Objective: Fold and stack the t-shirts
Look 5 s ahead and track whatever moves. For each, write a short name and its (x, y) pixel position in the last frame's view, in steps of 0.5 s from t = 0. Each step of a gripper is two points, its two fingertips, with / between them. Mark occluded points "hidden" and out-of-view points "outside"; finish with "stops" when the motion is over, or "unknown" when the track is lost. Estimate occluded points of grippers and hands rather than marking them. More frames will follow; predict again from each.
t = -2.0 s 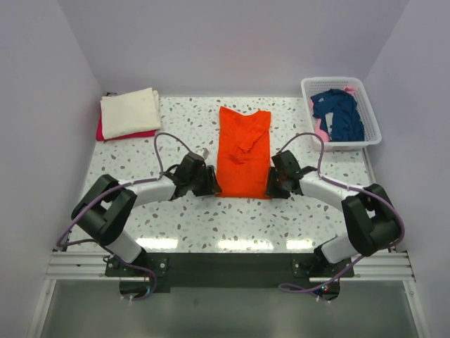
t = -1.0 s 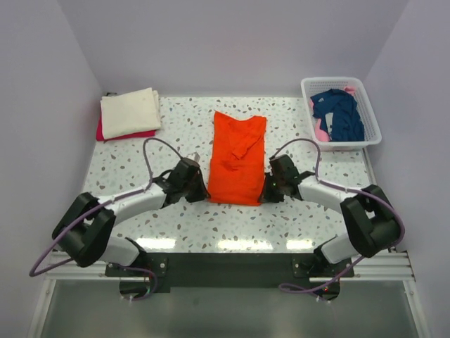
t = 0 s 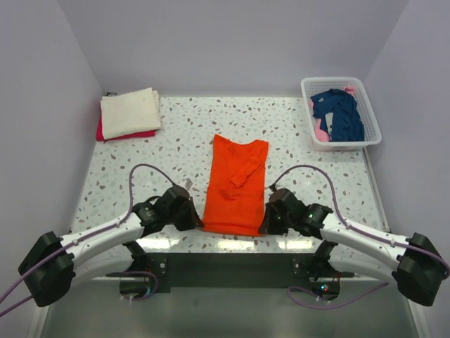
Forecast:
robot's left gripper: (202, 225)/(202, 225) (201, 229)/(201, 229) (200, 235)/(200, 235) (193, 230)/(201, 229) (227, 200)/(227, 200) (232, 195)/(232, 195) (232, 193)/(232, 193) (231, 191)/(231, 191) (228, 188)/(229, 188) (206, 190)/(212, 189) (199, 232)/(208, 231)
robot's right gripper: (260, 231)/(260, 231) (260, 234)/(260, 234) (260, 238)/(260, 238) (262, 234)/(274, 235) (238, 205)/(239, 205) (239, 193)/(240, 193) (253, 195)/(254, 195) (261, 192)/(262, 193) (265, 193)/(267, 194) (267, 192)/(274, 193) (270, 229)/(280, 232)

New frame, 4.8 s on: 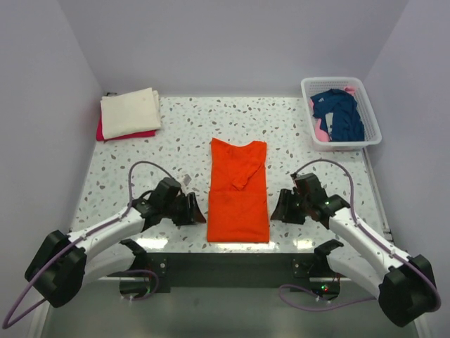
orange t-shirt: (238, 192) (238, 192) (238, 192) (239, 194) (242, 196) (243, 186) (241, 177) (240, 170) (240, 170) (239, 179) (238, 190)
robot's left gripper: (197, 222)/(205, 221) (204, 239)/(212, 238) (208, 242)/(213, 241) (209, 241)/(209, 241) (212, 239)/(212, 239) (215, 207)/(215, 207) (215, 162)/(215, 162) (202, 143)/(213, 138) (206, 156)/(215, 153) (214, 165)/(223, 163) (201, 188)/(210, 186)
robot's right gripper: (271, 218)/(281, 220) (265, 235)/(273, 238) (263, 235)/(268, 238) (266, 239)/(266, 239) (275, 235)/(275, 235) (279, 212)/(279, 212) (263, 159)/(264, 159) (255, 142)/(266, 144) (254, 147)/(266, 148) (250, 162)/(262, 163) (252, 198)/(264, 197)

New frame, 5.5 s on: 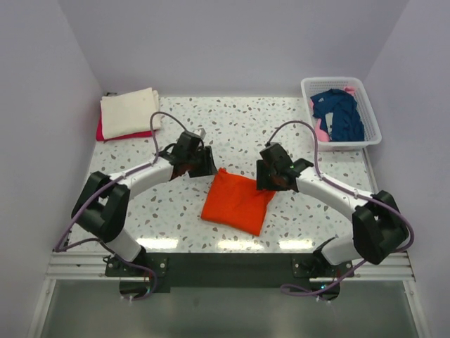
orange t-shirt: (238, 201) (237, 201) (235, 199) (235, 199) (235, 199) (235, 198) (237, 195) (240, 192) stops
robot's left gripper: (207, 174)/(217, 173) (206, 197)/(216, 196) (202, 194)/(213, 192) (202, 178)/(210, 176) (204, 179)/(210, 178) (209, 176)/(209, 176) (211, 163)/(211, 163) (216, 167)/(219, 167) (211, 162)/(219, 162) (228, 204)/(230, 204) (229, 202)/(234, 203)
robot's right gripper: (259, 186)/(272, 187) (255, 190)/(268, 191) (247, 179)/(261, 179) (250, 176)/(263, 176) (251, 176)/(261, 176) (253, 174)/(254, 174) (261, 163)/(261, 163) (268, 173)/(269, 173) (268, 168)/(276, 168) (264, 191)/(269, 192) (265, 191)/(270, 192)

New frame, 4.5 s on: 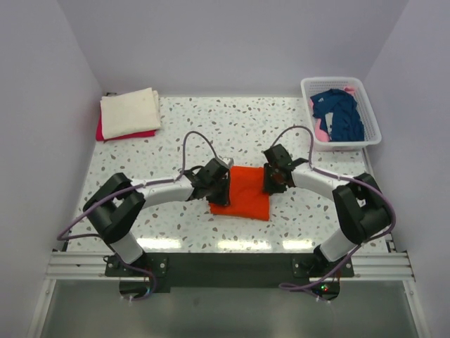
orange t-shirt: (240, 192) (241, 192) (242, 194) (243, 195) (243, 195) (243, 195) (231, 183) (216, 168) (201, 153) (184, 122) (170, 102)
robot's left gripper: (227, 203)/(229, 203) (228, 202)/(233, 203) (240, 214)/(244, 216) (210, 185)/(226, 185) (204, 192)/(220, 190) (212, 195)/(225, 193) (222, 190)/(232, 188) (212, 173)/(212, 173) (184, 140)/(184, 140) (170, 106)/(170, 106) (160, 90)/(160, 90)
robot's right gripper: (264, 191)/(270, 192) (265, 191)/(270, 192) (265, 192)/(270, 192) (264, 193)/(273, 193) (262, 190)/(274, 191) (262, 187)/(273, 187) (262, 186)/(273, 187) (263, 185)/(274, 186) stops

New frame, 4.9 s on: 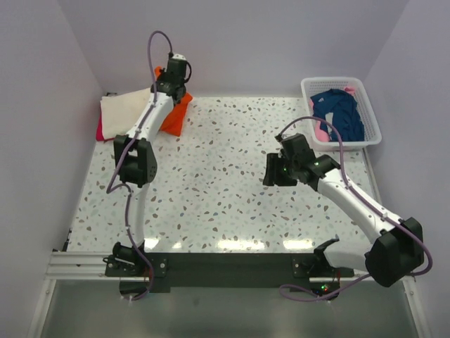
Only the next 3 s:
orange t-shirt: (172, 104) (162, 94) (155, 84) (138, 97) (132, 103) stops
robot's left gripper: (161, 91)/(161, 91) (154, 82)/(154, 82) (144, 73)/(144, 73) (123, 85)/(130, 85) (108, 99)/(129, 94) (143, 121)/(165, 113) (177, 170)/(200, 173)
robot's right gripper: (264, 183)/(276, 182) (262, 183)/(274, 183) (262, 182)/(273, 182) (260, 184)/(271, 184) (257, 184)/(270, 183) (260, 173)/(275, 172) (272, 174)/(287, 174)

